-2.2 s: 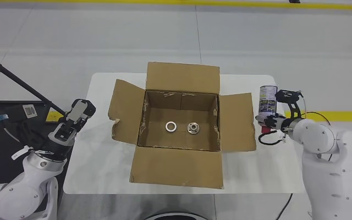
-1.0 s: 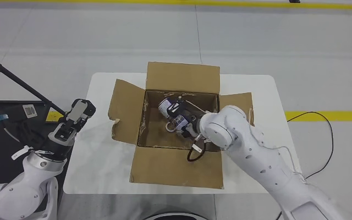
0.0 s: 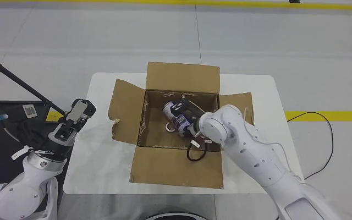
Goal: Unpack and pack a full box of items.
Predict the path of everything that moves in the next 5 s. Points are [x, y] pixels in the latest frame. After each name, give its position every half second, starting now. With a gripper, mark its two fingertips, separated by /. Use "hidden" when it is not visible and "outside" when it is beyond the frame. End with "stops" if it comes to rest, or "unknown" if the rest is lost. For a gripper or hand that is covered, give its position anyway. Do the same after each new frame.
blue spray can with red cap: [179, 120] [182, 127] [181, 126] [181, 126] [181, 126] [182, 126] [183, 126] stops
brown cardboard box: [180, 122] [180, 122] [180, 122] [180, 122] [180, 122] [182, 122] [185, 123] stops
robot's left gripper: [87, 102]/[82, 103] [87, 102]/[82, 103] [87, 102]/[82, 103] [87, 102]/[82, 103] [101, 109]/[99, 91] [119, 117]/[118, 104] [142, 126]/[145, 119] [132, 115]/[132, 107] [132, 114]/[132, 107] [131, 111]/[130, 105] [132, 114]/[133, 106]
robot's right gripper: [179, 134]/[192, 123] [175, 134]/[199, 115] [196, 106]/[222, 92] [228, 97]/[243, 90] [259, 88]/[261, 90] [269, 91]/[265, 101] [261, 105]/[253, 115] [261, 105]/[252, 114] [260, 104]/[252, 114] [269, 100]/[254, 111] [268, 101]/[255, 112]

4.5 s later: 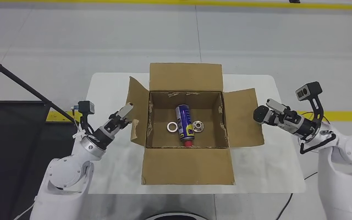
robot's left gripper: [131, 111]/[130, 105] [132, 114]/[133, 106] [131, 108]/[131, 101] [146, 109]/[149, 104] [158, 116]/[169, 114] [161, 119]/[174, 117] [163, 123]/[176, 121] [164, 125]/[177, 123] [153, 112]/[158, 106] [132, 131]/[128, 126] [127, 156]/[128, 155]
robot's right gripper: [269, 100]/[254, 111] [268, 101]/[255, 112] [268, 103]/[253, 117] [283, 97]/[272, 112] [265, 111]/[258, 126] [260, 121]/[238, 127] [225, 126]/[214, 131] [211, 131]/[210, 136] [237, 113]/[228, 119] [229, 126]/[227, 135] [225, 117]/[222, 125]

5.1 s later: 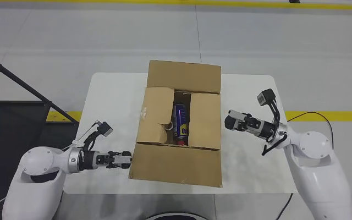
robot's left gripper: [131, 159]/[130, 159] [141, 159]/[135, 159] [141, 153]/[123, 146] [146, 141]/[125, 129] [152, 129]/[138, 117] [157, 126]/[149, 115] [154, 126]/[149, 115] [155, 122]/[154, 111] [161, 116]/[162, 106] [117, 99]/[109, 86] [113, 101]/[103, 86]
robot's right gripper: [229, 111]/[225, 119] [231, 107]/[227, 116] [236, 91]/[230, 102] [234, 88]/[229, 98] [228, 71]/[226, 84] [225, 66]/[216, 81] [238, 72]/[219, 82] [222, 90]/[211, 103] [213, 97]/[208, 114] [211, 101]/[208, 118] [211, 101]/[208, 118]

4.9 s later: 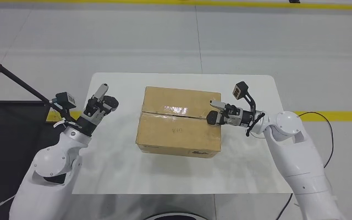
robot's left gripper: [113, 100]/[104, 85] [115, 122]/[101, 109] [124, 138]/[118, 124] [123, 129]/[114, 113] [112, 113]/[95, 98] [104, 96]/[86, 81] [102, 83]/[85, 67] [107, 78]/[90, 65] [124, 76]/[115, 66] [156, 83]/[160, 78] [180, 90]/[191, 86]
robot's right gripper: [211, 101]/[208, 118] [211, 101]/[208, 118] [211, 101]/[208, 118] [211, 101]/[208, 118] [211, 101]/[208, 118] [212, 100]/[208, 117] [213, 101]/[209, 119] [214, 101]/[209, 119] [222, 102]/[213, 117] [234, 106]/[221, 120] [239, 108]/[225, 123]

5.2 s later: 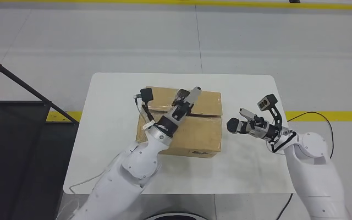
robot's left gripper: [187, 93]/[199, 89] [198, 94]/[212, 88] [200, 89]/[213, 82] [207, 90]/[222, 82] [215, 92]/[232, 85] [188, 70]/[192, 61] [123, 87]/[114, 75] [124, 110]/[117, 98] [132, 116]/[125, 105] [131, 113]/[124, 102] [133, 113]/[126, 101]
robot's right gripper: [241, 109]/[227, 124] [250, 112]/[234, 126] [252, 112]/[235, 126] [255, 113]/[238, 127] [257, 113]/[239, 127] [260, 110]/[238, 121] [220, 99]/[205, 115] [174, 91]/[169, 109] [150, 94]/[154, 111] [157, 99]/[163, 115] [181, 99]/[185, 116]

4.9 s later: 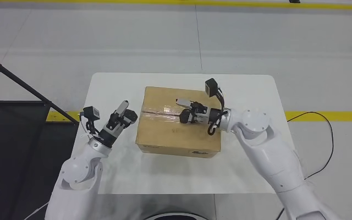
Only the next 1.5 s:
robot's left gripper: [133, 113]/[126, 102] [134, 112]/[127, 101] [135, 113]/[129, 102] [138, 115]/[132, 104]
robot's right gripper: [176, 99]/[181, 116] [202, 98]/[203, 116] [223, 99]/[219, 117] [227, 104]/[221, 122]

